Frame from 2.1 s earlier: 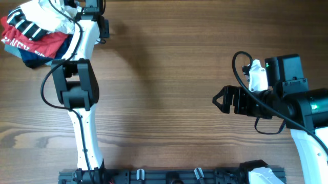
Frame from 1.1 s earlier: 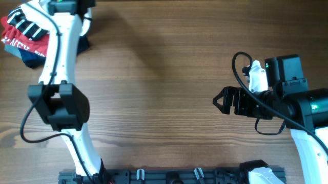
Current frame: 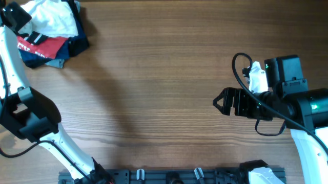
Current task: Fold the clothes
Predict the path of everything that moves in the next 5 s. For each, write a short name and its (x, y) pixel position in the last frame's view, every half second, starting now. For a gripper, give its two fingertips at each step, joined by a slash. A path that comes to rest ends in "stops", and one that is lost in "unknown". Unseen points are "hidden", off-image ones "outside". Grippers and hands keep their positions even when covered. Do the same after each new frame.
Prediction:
white garment: (49, 18) (49, 18) (46, 22) (45, 24) (44, 25) (41, 26) (38, 26) stops
robot's left gripper: outside/(15, 15) outside (30, 23)/(30, 23) outside (24, 26)/(25, 23) (8, 5)/outside (54, 77)/(78, 66) (106, 149)/(144, 157) (110, 154)/(148, 163) stops
robot's right gripper: (215, 102)/(241, 106) (215, 101)/(241, 106) (215, 102)/(241, 106) (215, 103)/(241, 108) (215, 103)/(241, 108) (214, 102)/(240, 106) (216, 115)/(237, 116) (243, 158)/(265, 153) (277, 151)/(292, 165) (294, 147)/(280, 169) (299, 147)/(283, 168)

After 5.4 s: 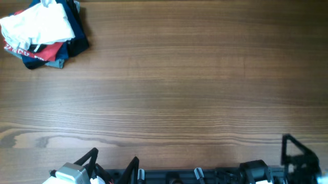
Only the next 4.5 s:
robot's left gripper: (110, 155)/(148, 163) (109, 154)/(148, 163) (109, 154)/(147, 162) (109, 154)/(147, 162) (109, 154)/(147, 162) (100, 124)/(134, 146) (97, 96)/(122, 100) (91, 99)/(115, 99) (88, 101)/(112, 99) (88, 101)/(112, 99)
robot's right gripper: (285, 133)/(289, 152) (239, 97)/(266, 94) (227, 97)/(254, 92) stops

